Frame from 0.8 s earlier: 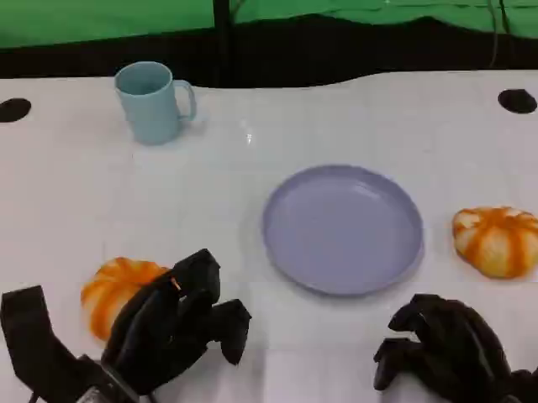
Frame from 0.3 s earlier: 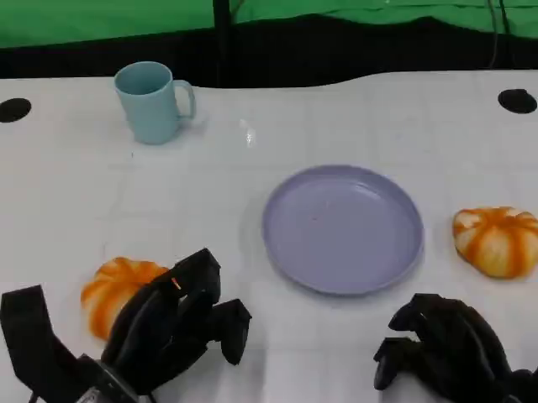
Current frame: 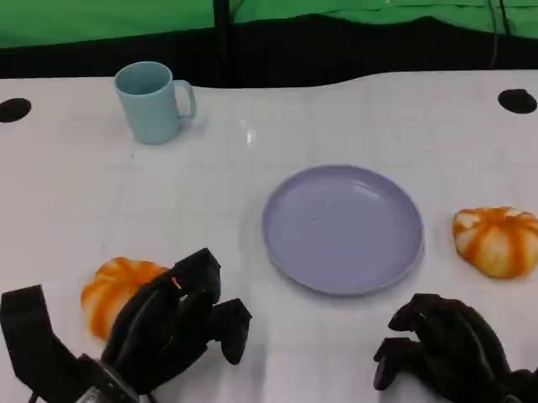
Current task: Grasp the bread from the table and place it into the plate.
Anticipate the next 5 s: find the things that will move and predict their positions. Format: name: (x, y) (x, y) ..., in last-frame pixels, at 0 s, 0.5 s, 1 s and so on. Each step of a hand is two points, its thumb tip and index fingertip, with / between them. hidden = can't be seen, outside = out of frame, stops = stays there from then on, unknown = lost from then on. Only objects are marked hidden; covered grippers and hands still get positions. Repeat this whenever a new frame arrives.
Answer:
orange-striped bread bun: (131, 301) (131, 301) (131, 301) (134, 303) (136, 304) (136, 295) (145, 276) (177, 247) (234, 206) (290, 190) (324, 201)
left robot hand: (234, 362)/(214, 309) (220, 334)/(215, 302) (182, 296)/(210, 234) (151, 322)/(175, 238) (131, 335)/(163, 252) (131, 325)/(160, 257) (154, 309)/(167, 247) (194, 285)/(196, 225) (243, 249)/(248, 188) (292, 232)/(301, 173) (316, 238)/(338, 181)

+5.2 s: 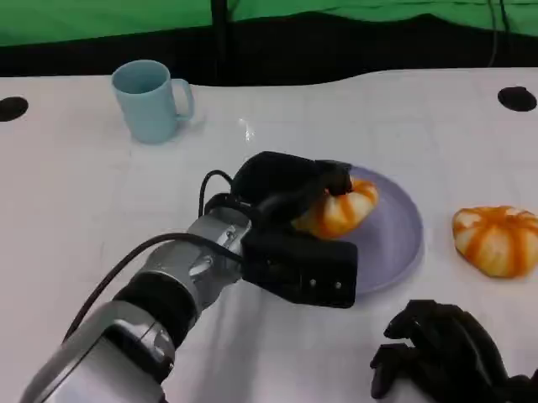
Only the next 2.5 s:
orange-striped bread bun: (332, 207) (337, 233) (345, 241) stops
left robot hand: (319, 243)/(347, 187) (313, 245)/(345, 174) (301, 238)/(339, 151) (304, 236)/(320, 168) (243, 314)/(244, 281) (241, 359)/(235, 323)

